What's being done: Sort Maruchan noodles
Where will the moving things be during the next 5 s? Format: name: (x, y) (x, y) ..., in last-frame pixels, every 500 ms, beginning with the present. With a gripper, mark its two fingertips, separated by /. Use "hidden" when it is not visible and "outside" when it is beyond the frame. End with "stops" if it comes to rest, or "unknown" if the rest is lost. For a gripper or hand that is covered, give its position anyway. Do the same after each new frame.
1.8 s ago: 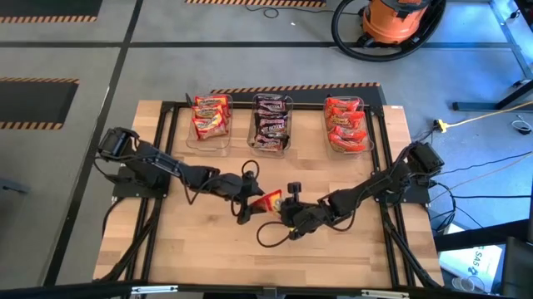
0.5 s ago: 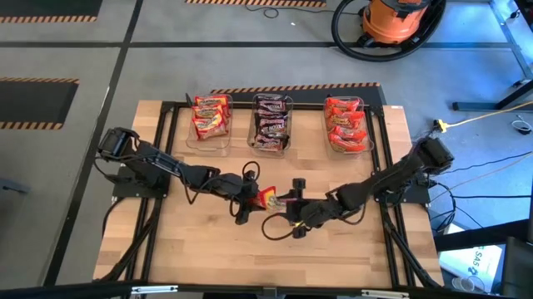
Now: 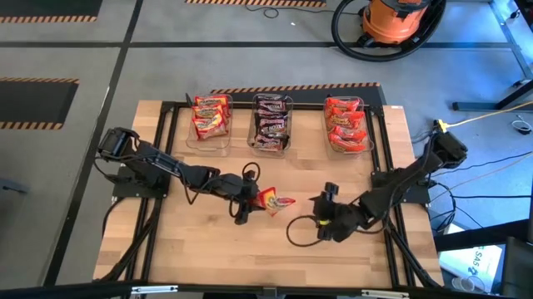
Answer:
red and yellow Maruchan noodle packet: (272, 202) (265, 194) (264, 195) (264, 196) (263, 197) (263, 196) (262, 193) (264, 192) (273, 200) (278, 203) (281, 203)
robot's left gripper: (267, 199)/(265, 209) (265, 191)/(264, 201) (265, 193)/(263, 204) (265, 195)/(262, 206) (264, 197)/(262, 208) (265, 195)/(263, 206) (262, 192)/(260, 203) (261, 192)/(260, 202) (259, 194)/(258, 205) (255, 191)/(253, 201) (256, 190)/(254, 201)
robot's right gripper: (307, 214)/(310, 200) (303, 210)/(305, 197) (278, 209)/(278, 195) (270, 204)/(272, 190) (265, 206)/(267, 187) (261, 205)/(261, 195) (262, 204)/(263, 194) (264, 204)/(265, 194) (272, 207)/(272, 197) (282, 212)/(282, 202) (280, 211)/(281, 201)

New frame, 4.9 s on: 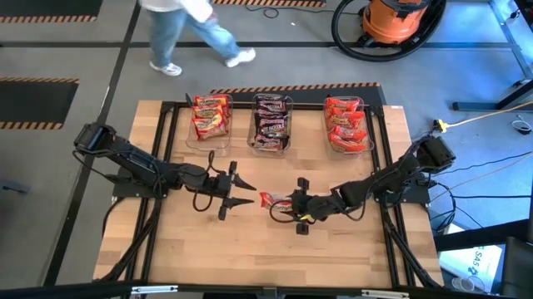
red and yellow Maruchan noodle packet: (281, 203) (280, 203) (280, 203) (280, 203) (280, 203) (280, 203) (272, 199) (240, 170) (214, 131) (209, 129) (209, 133)
robot's left gripper: (256, 190)/(254, 201) (256, 185)/(254, 202) (257, 184)/(254, 204) (274, 189)/(271, 209) (280, 195)/(276, 214) (278, 199)/(276, 210) (270, 198)/(269, 206) (239, 175)/(239, 183) (209, 134)/(211, 141) (207, 126)/(209, 132) (208, 135)/(210, 141)
robot's right gripper: (280, 211)/(281, 201) (279, 211)/(280, 201) (279, 211)/(280, 201) (279, 211)/(280, 201) (279, 211)/(280, 202) (279, 212)/(279, 202) (280, 215)/(280, 199) (289, 221)/(289, 205) stops

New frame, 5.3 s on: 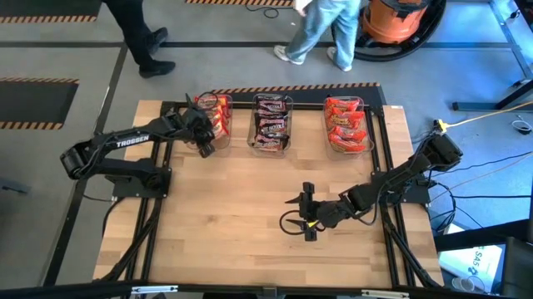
robot's left gripper: (208, 135)/(211, 141) (206, 133)/(210, 140) (203, 127)/(207, 135) (213, 126)/(218, 132) (240, 167)/(240, 168) (235, 177)/(235, 177) (222, 174)/(222, 174) (215, 168)/(215, 169) (210, 171)/(210, 172) stops
robot's right gripper: (286, 219)/(286, 205) (286, 220)/(286, 205) (286, 220)/(286, 205) (282, 219)/(283, 204) (292, 201)/(292, 195) (304, 185)/(304, 185) (317, 179)/(317, 178) (325, 176)/(325, 175) (328, 177)/(328, 177) (330, 178)/(330, 177) (335, 180)/(335, 179)

